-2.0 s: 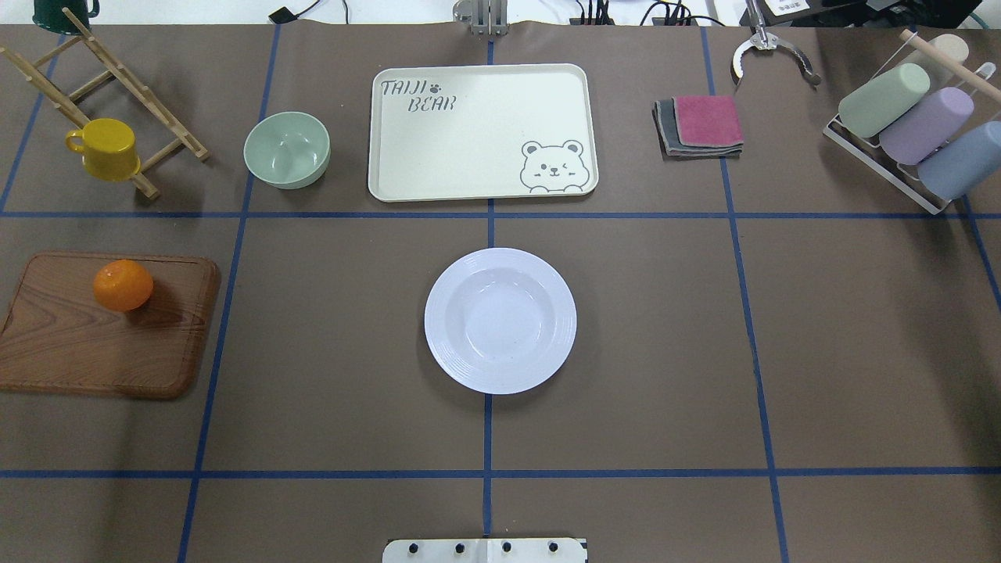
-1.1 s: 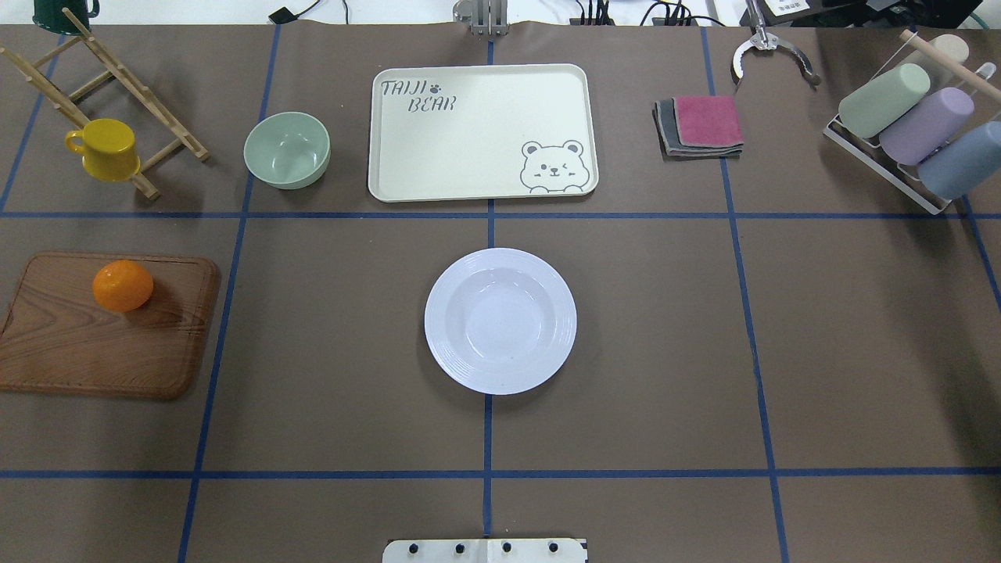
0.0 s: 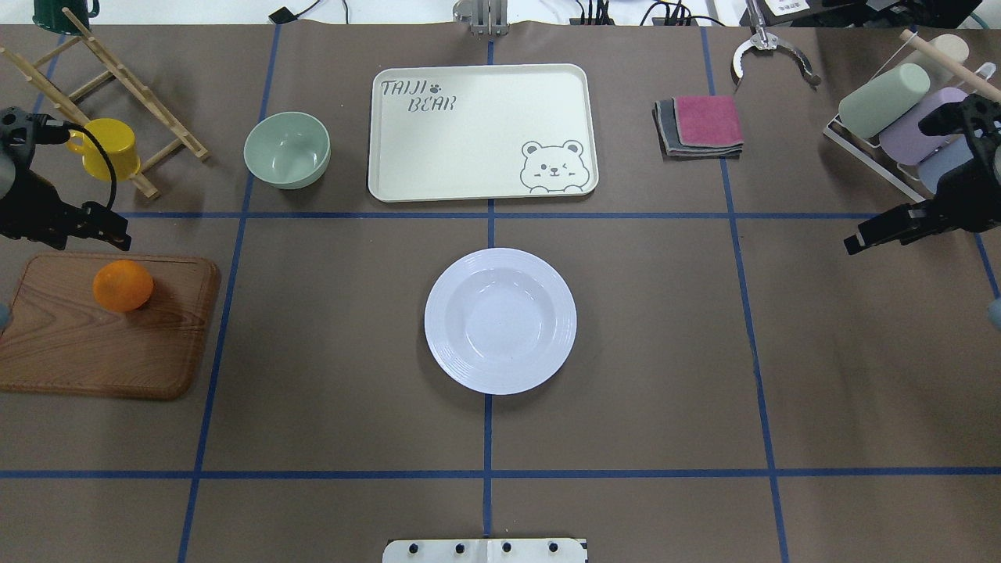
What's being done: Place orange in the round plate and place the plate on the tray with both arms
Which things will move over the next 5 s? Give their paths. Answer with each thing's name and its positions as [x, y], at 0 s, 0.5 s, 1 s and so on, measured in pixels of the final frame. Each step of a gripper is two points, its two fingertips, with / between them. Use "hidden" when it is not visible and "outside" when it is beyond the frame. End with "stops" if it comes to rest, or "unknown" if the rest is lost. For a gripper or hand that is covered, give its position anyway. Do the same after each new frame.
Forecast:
orange: [122, 285] [122, 285] [122, 285] [124, 285] [133, 279] [198, 261] [312, 238] [407, 259] [472, 294] [490, 333] [492, 337]
robot's left gripper: [64, 242]/[124, 244] [84, 243]/[143, 244] [98, 271]/[155, 272] [104, 283]/[156, 282] [114, 279]/[161, 278] [175, 248]/[223, 246] [293, 236]/[344, 231] [404, 247]/[455, 242] [450, 288]/[500, 286] [460, 324]/[515, 325] [430, 279]/[492, 282]
robot's right gripper: [850, 249]/[899, 240] [811, 246]/[861, 239] [809, 247]/[859, 239] [804, 250]/[853, 241] [803, 250]/[852, 241] [775, 259]/[824, 250] [668, 283]/[720, 278] [607, 298]/[661, 297] [601, 296]/[650, 295] [595, 292]/[641, 293] [582, 277]/[620, 289]

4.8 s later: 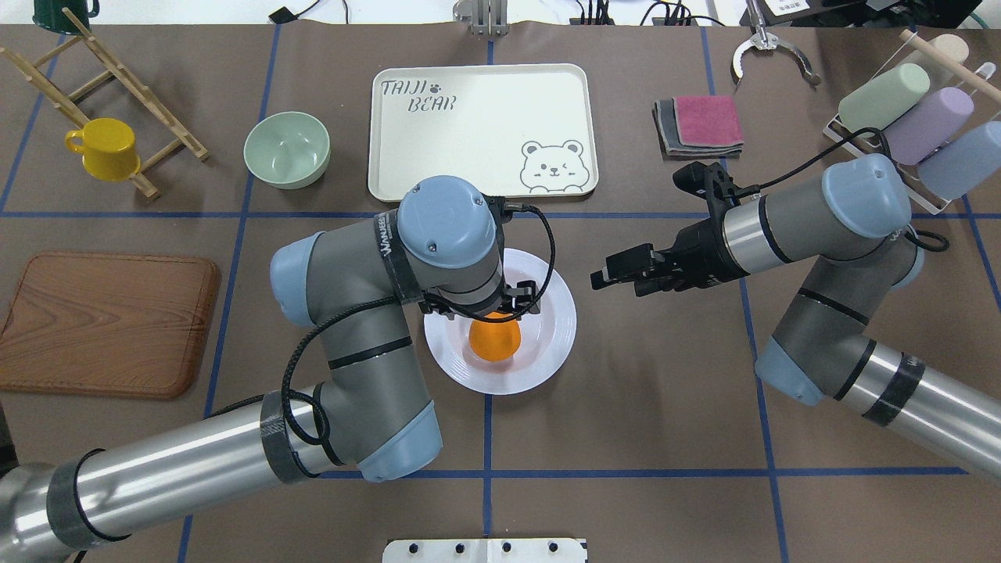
orange: [494, 336] [489, 338] [486, 333] [483, 328] [480, 328] [483, 328] [479, 328] [466, 327] [463, 326] [458, 316] [460, 281]
white round plate: [500, 321] [500, 321] [500, 321] [500, 321] [500, 321] [500, 321] [499, 320] [488, 316] [485, 313] [483, 307] [488, 278]
robot's left gripper: [453, 310]/[513, 311] [350, 224]/[414, 233] [190, 159]/[252, 178] [147, 165]/[208, 186] stops
robot's right gripper: [591, 283]/[631, 290] [564, 274]/[599, 291] [559, 278]/[592, 300] [549, 310]/[583, 330] [541, 318]/[575, 338] [541, 318]/[573, 336] [536, 316]/[565, 332] [530, 312]/[548, 322] [532, 312]/[539, 316] [533, 304]/[535, 306] [533, 290]/[534, 291]

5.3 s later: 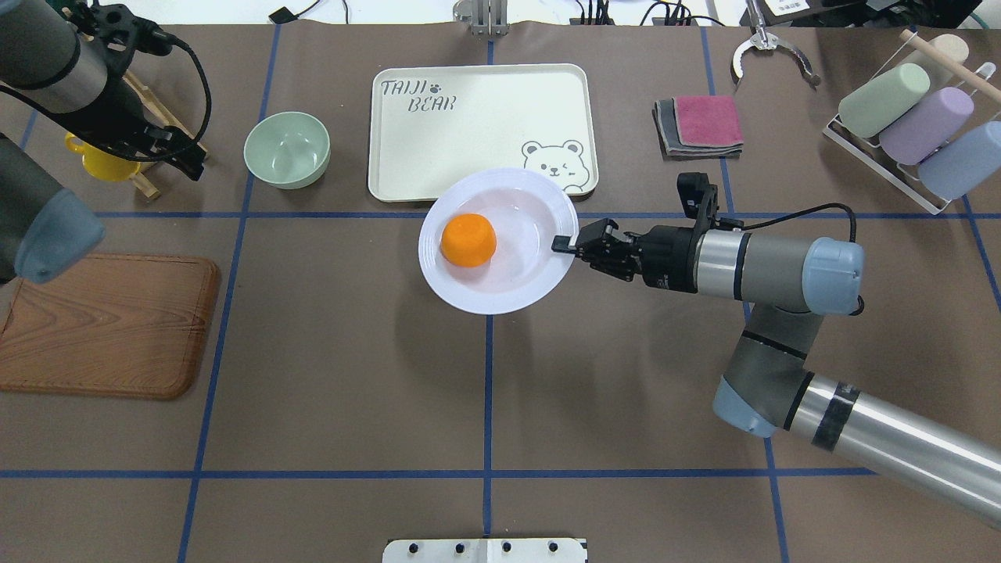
orange: [468, 241] [504, 163] [490, 128] [479, 122] [472, 123] [464, 125] [462, 127] stops
white round plate: [497, 241] [534, 166] [517, 131] [504, 125] [495, 128] [485, 130] [484, 133] [487, 135] stops
robot's left gripper: [135, 154]/[196, 174] [78, 114]/[141, 137] [46, 98]/[108, 123] [34, 94]/[96, 119] [33, 94]/[95, 119] [33, 95]/[95, 120] [33, 94]/[95, 119] [33, 94]/[95, 119] [33, 94]/[95, 119] [6, 98]/[67, 125] outside
robot's right gripper: [550, 246]/[551, 248] [589, 171]/[590, 173] [557, 137]/[558, 139] [531, 133]/[532, 135] [509, 142]/[510, 143] [513, 143]/[514, 145] [517, 120]/[531, 142] [522, 91]/[550, 136] [534, 104]/[567, 152] [590, 158]/[637, 197] [704, 183]/[756, 201]

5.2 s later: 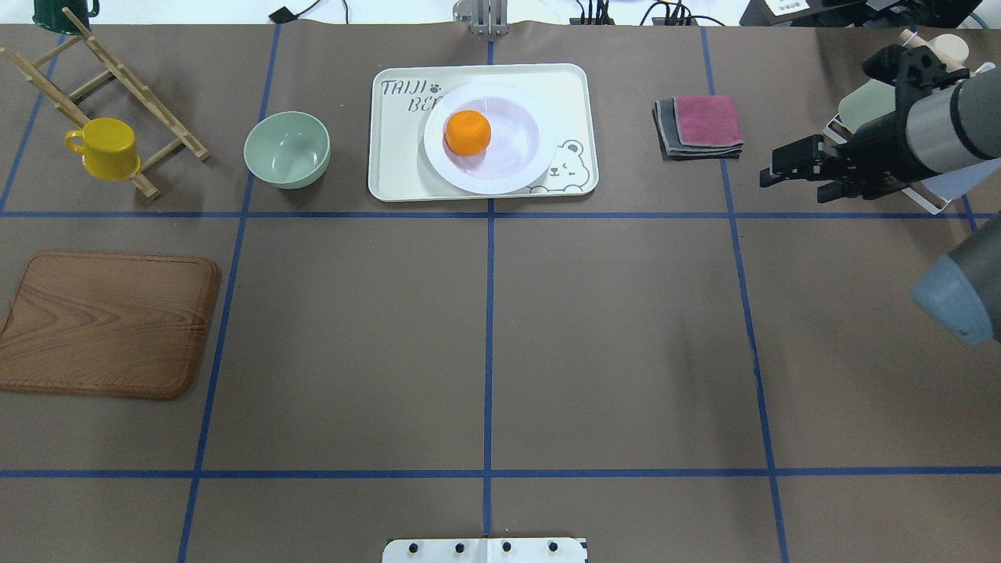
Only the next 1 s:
robot's right gripper: [762, 183]/[815, 197] [934, 212]/[992, 202] outside

